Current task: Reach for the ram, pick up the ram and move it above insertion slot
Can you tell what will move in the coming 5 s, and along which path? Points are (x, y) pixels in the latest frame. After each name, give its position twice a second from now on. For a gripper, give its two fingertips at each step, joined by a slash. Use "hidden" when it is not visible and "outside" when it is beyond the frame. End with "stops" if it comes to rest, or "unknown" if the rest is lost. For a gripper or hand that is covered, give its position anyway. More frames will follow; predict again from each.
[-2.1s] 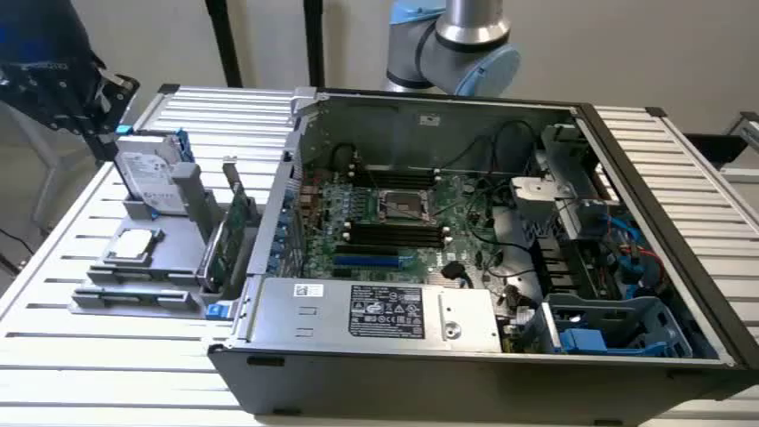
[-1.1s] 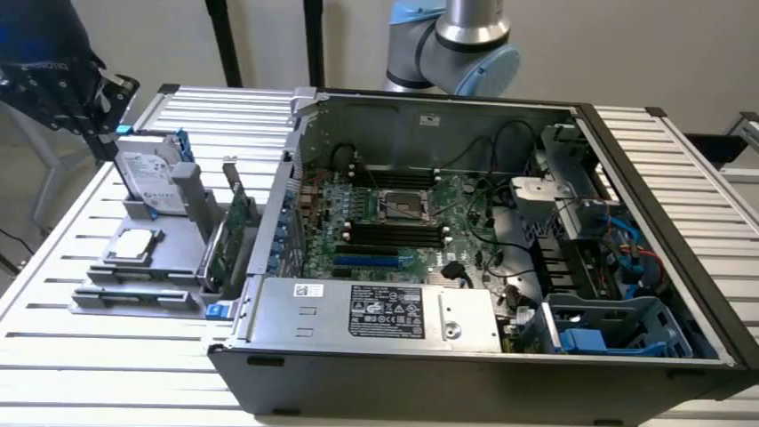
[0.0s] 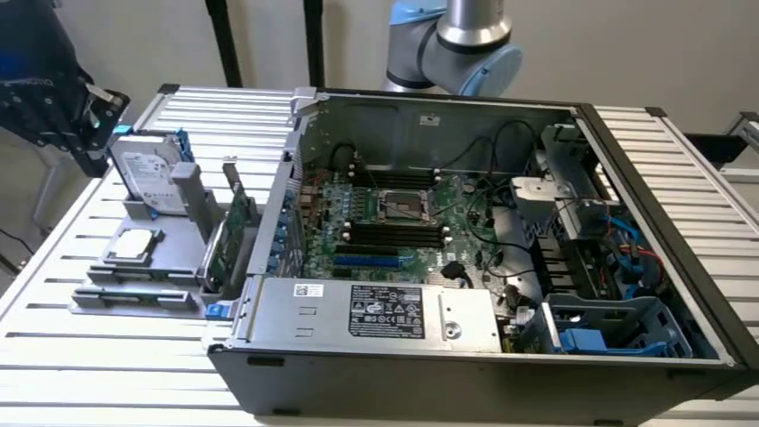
gripper: (102, 170)/(102, 170) (97, 186)/(96, 186) (104, 195)/(103, 195) (109, 202)/(108, 202) (109, 202)/(108, 202) (109, 203)/(108, 203) stops

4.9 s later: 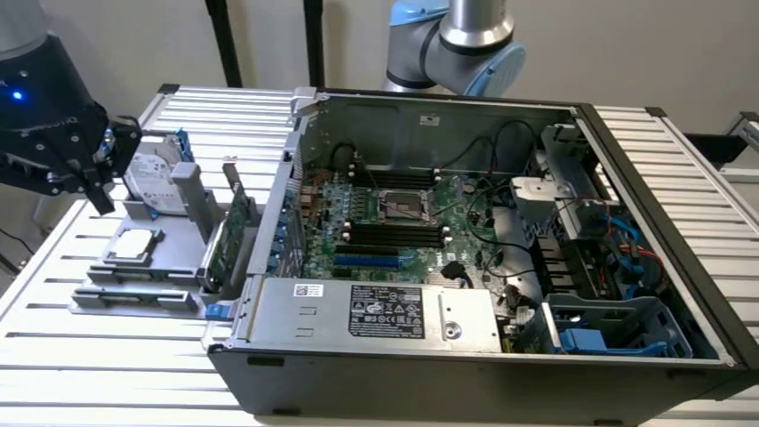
gripper: (109, 209)/(108, 209) (109, 210)/(108, 210) (109, 211)/(108, 212) (109, 213)/(108, 213) (109, 214)/(108, 214) (109, 215)/(109, 216) (109, 217)/(109, 217) (110, 218)/(109, 219) (110, 220)/(110, 221) stops

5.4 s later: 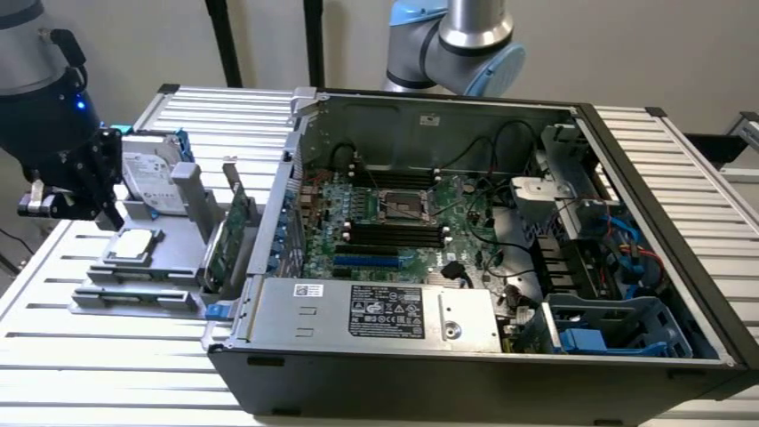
gripper: (114, 228)/(114, 228) (114, 229)/(113, 229) (116, 225)/(112, 233) (120, 219)/(107, 239) (122, 222)/(108, 244) (121, 227)/(107, 249) (123, 233)/(109, 255) (124, 240)/(110, 263) (125, 250)/(111, 273) (126, 258)/(112, 281) (128, 264)/(115, 288)

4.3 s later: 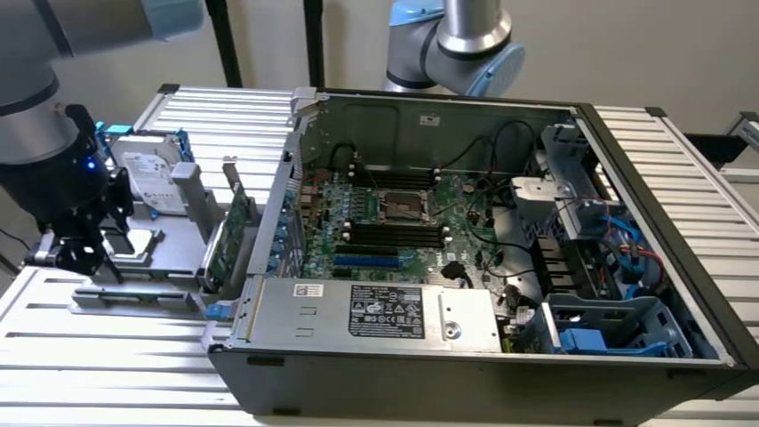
gripper: (126, 255)/(112, 278) (127, 262)/(114, 285) (131, 267)/(117, 290) (135, 271)/(122, 295) (139, 276)/(127, 299) (141, 280)/(130, 303) (144, 284)/(133, 307) (146, 288)/(135, 310) (145, 289)/(134, 312) (144, 289)/(133, 312) (142, 295)/(136, 307)

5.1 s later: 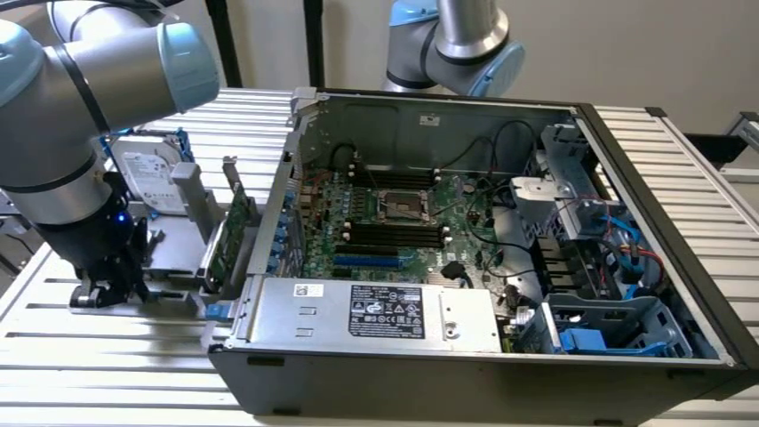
green RAM stick: (132, 297) (132, 297) (130, 295) (127, 292) (122, 285) (117, 274) (112, 263) (107, 253) (112, 241) (118, 229) (129, 218)
gripper: (141, 296)/(136, 306) (139, 299)/(138, 302) (139, 299)/(138, 302) (138, 297)/(136, 300) (133, 291)/(132, 293) (126, 281)/(124, 284) (120, 271)/(118, 274) (119, 260)/(117, 263) (118, 248)/(117, 250) (123, 234)/(122, 237) (140, 222)/(139, 225)

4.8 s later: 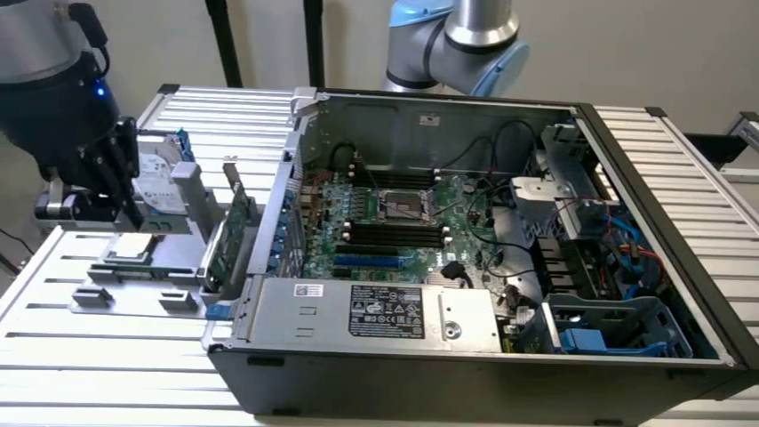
green RAM stick: (121, 222) (141, 212) (159, 201) (173, 189) (193, 181) (216, 177) (241, 177) (266, 177) (291, 178) (316, 178) (344, 173)
gripper: (133, 226)/(132, 229) (151, 217)/(150, 220) (170, 207)/(169, 210) (188, 193)/(187, 196) (207, 180)/(206, 183) (232, 178)/(231, 181) (257, 179)/(256, 182) (282, 180)/(281, 183) (306, 181)/(306, 183) (331, 181)/(331, 184) (354, 178)/(354, 181)

